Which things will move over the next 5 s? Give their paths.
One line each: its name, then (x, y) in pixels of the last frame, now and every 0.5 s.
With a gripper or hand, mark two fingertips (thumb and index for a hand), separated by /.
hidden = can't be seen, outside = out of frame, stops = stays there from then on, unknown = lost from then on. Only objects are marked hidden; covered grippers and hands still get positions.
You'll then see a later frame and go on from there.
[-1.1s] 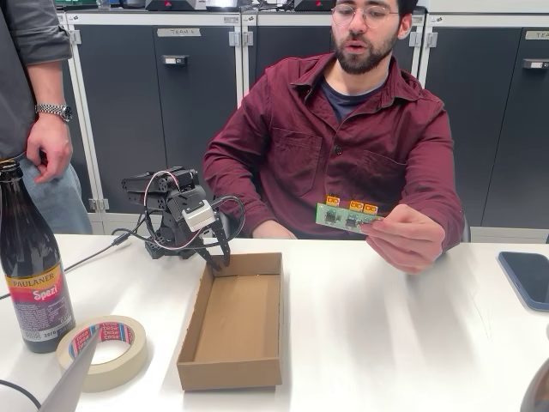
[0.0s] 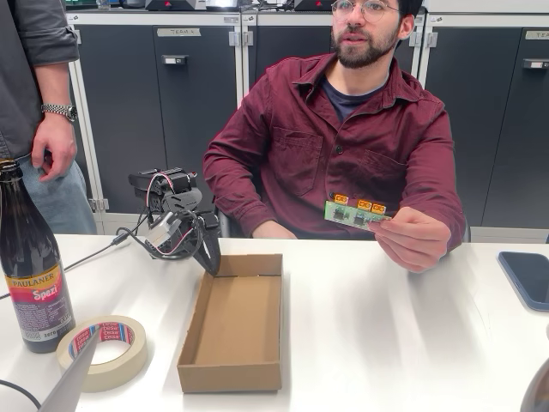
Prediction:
dark soda bottle: (33, 268) (33, 268) (33, 268) (33, 268) (33, 268) (31, 268) (19, 268) hidden hidden hidden hidden
black robot gripper: (213, 276)/(216, 274) (208, 272)/(212, 270) (204, 267)/(207, 266) (199, 263)/(202, 262) (198, 263)/(202, 262) (207, 265)/(210, 263) (209, 258)/(213, 256) (221, 246)/(224, 244) (224, 257)/(231, 259) (229, 259)/(243, 266) (242, 248)/(260, 253)
seated person's left-side hand: (296, 239)/(285, 246) (297, 238)/(286, 246) (298, 238)/(287, 246) (299, 238)/(288, 246) (298, 238)/(288, 246) (298, 238)/(288, 246) (305, 226)/(299, 237) (337, 144)/(353, 164) (350, 62)/(375, 76) (328, 148)/(327, 159) (298, 238)/(287, 245)
standing person's right-side hand with wristwatch: (37, 167)/(42, 180) (38, 164)/(44, 177) (40, 161)/(47, 174) (41, 158)/(49, 171) (93, 144)/(98, 157) (179, 120)/(190, 130) outside outside (485, 94)/(487, 102) outside outside
standing person's left-side hand: outside outside outside outside outside (145, 97)/(124, 113) (301, 58)/(300, 75) (439, 0)/(451, 4) outside outside outside
third person's hand: outside outside outside outside outside (4, 283)/(68, 262) (2, 288)/(54, 276) outside outside outside outside

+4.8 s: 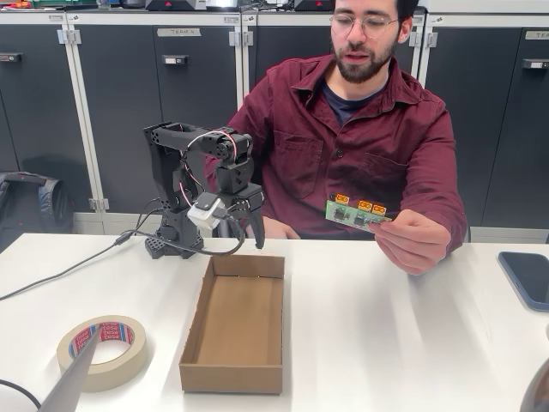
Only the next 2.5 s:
black robot gripper: (241, 244)/(260, 248) (244, 254)/(260, 261) (247, 265)/(259, 273) (250, 276)/(259, 286) (200, 306)/(205, 316) (196, 309)/(212, 317)

